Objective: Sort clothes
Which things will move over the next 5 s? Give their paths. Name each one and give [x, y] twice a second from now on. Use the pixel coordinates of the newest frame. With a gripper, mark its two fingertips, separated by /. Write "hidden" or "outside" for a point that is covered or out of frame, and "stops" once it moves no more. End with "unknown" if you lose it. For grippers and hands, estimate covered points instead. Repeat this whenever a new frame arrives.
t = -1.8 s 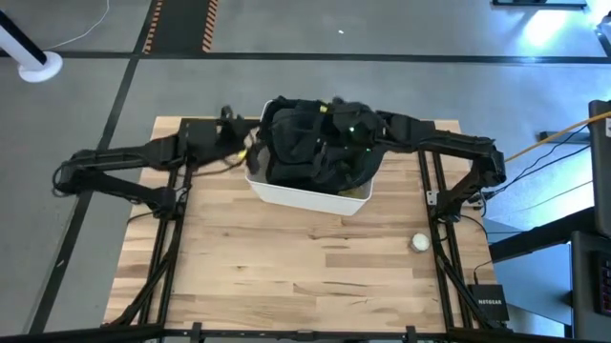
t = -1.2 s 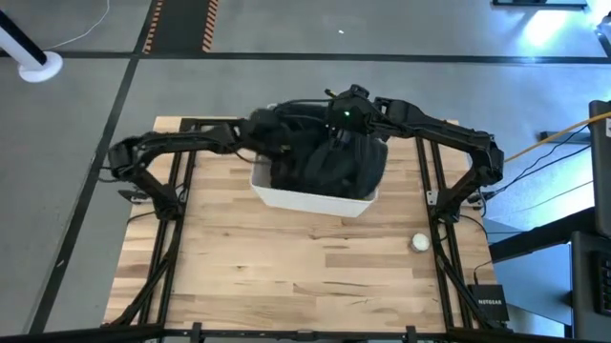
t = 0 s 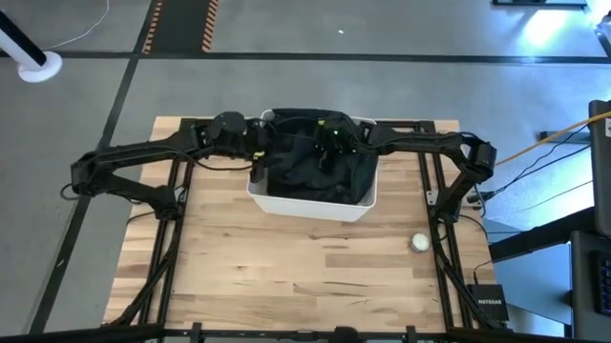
white plastic bin: [314, 166] [321, 155] [321, 155] [321, 150] [321, 144] [320, 139] stops
dark denim jeans: [320, 157] [323, 143] [323, 143] [323, 137] [323, 130] [322, 125] stops
robot's left gripper: [281, 144]/[283, 157] [281, 155]/[282, 168] [277, 164]/[277, 177] [275, 165]/[276, 177] [277, 166]/[277, 179] [278, 177]/[277, 190] [274, 176]/[274, 189] [254, 174]/[255, 186] [243, 185]/[243, 190] [239, 196]/[239, 196] [240, 199]/[240, 199]
robot's right gripper: [311, 149]/[316, 136] [319, 124]/[324, 110] [328, 162]/[329, 147] [347, 223]/[345, 207] [336, 196]/[337, 181] [310, 185]/[311, 170] [317, 195]/[317, 180] [344, 203]/[344, 188] [364, 197]/[364, 193] [372, 196]/[372, 194] [371, 196]/[371, 194]

